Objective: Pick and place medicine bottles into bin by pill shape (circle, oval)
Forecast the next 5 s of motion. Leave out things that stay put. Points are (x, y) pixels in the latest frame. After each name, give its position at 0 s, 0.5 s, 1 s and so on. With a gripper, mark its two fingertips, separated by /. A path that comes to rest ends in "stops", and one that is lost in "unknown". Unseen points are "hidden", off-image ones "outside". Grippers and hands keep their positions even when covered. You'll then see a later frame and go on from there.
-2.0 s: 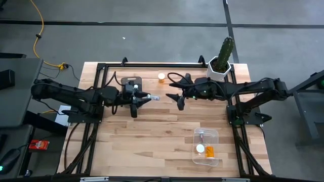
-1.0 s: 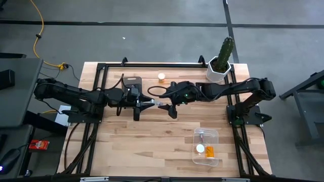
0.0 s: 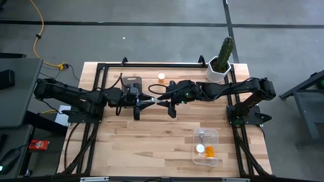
small clear vial: (157, 101) (157, 101) (161, 99) (170, 94) (180, 113) (190, 132) hidden hidden hidden hidden (209, 138)
robot's left gripper: (154, 98)/(154, 102) (154, 98)/(154, 101) (153, 98)/(153, 106) (134, 84)/(135, 93) (136, 87)/(136, 95) (136, 87)/(136, 95) (136, 85)/(136, 93) (136, 85)/(136, 92) (135, 84)/(136, 91) (135, 84)/(136, 91) (136, 86)/(137, 94)
robot's right gripper: (157, 104)/(158, 100) (157, 104)/(158, 101) (159, 102)/(160, 99) (170, 97)/(171, 93) (168, 97)/(168, 94) (179, 126)/(179, 124) (208, 144)/(209, 141) (208, 141)/(210, 139) (208, 143)/(212, 138) (184, 122)/(187, 115) (173, 92)/(176, 86)

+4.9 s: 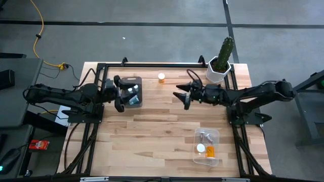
orange pill bottle with white cap: (161, 78) (161, 78) (161, 78) (161, 78) (161, 78) (167, 81) (171, 83) hidden (176, 98) (177, 104) (181, 113)
robot's right gripper: (173, 94)/(176, 88) (174, 89)/(177, 83) (161, 77)/(167, 72) (155, 77)/(163, 72) (157, 79)/(165, 75) (159, 78)/(164, 76) (167, 85)/(169, 81) (176, 99)/(179, 94) (177, 98)/(179, 93) (176, 99)/(178, 94) (191, 129)/(193, 125)

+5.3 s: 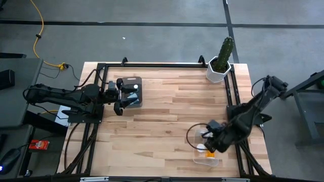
robot's left gripper: (137, 90)/(137, 98) (137, 90)/(137, 98) (138, 91)/(138, 99) (138, 91)/(138, 99) (138, 91)/(138, 99) (138, 91)/(138, 99) (138, 91)/(138, 99) (137, 90)/(137, 98) (138, 94)/(137, 101) (129, 97)/(129, 97) (125, 100)/(125, 100)
robot's right gripper: (207, 142)/(211, 138) (204, 143)/(208, 139) (203, 142)/(208, 137) (203, 142)/(208, 138) (205, 143)/(209, 139) (206, 140)/(212, 133) (196, 113)/(201, 106) (179, 94)/(181, 85) stops

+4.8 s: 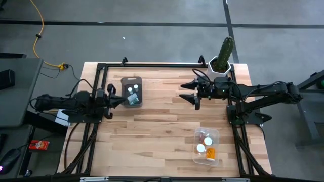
robot's left gripper: (126, 99)/(126, 99) (127, 106)/(127, 106) stops
robot's right gripper: (179, 95)/(180, 86) (179, 93)/(181, 86) (187, 99)/(188, 96) (203, 102)/(203, 102) stops

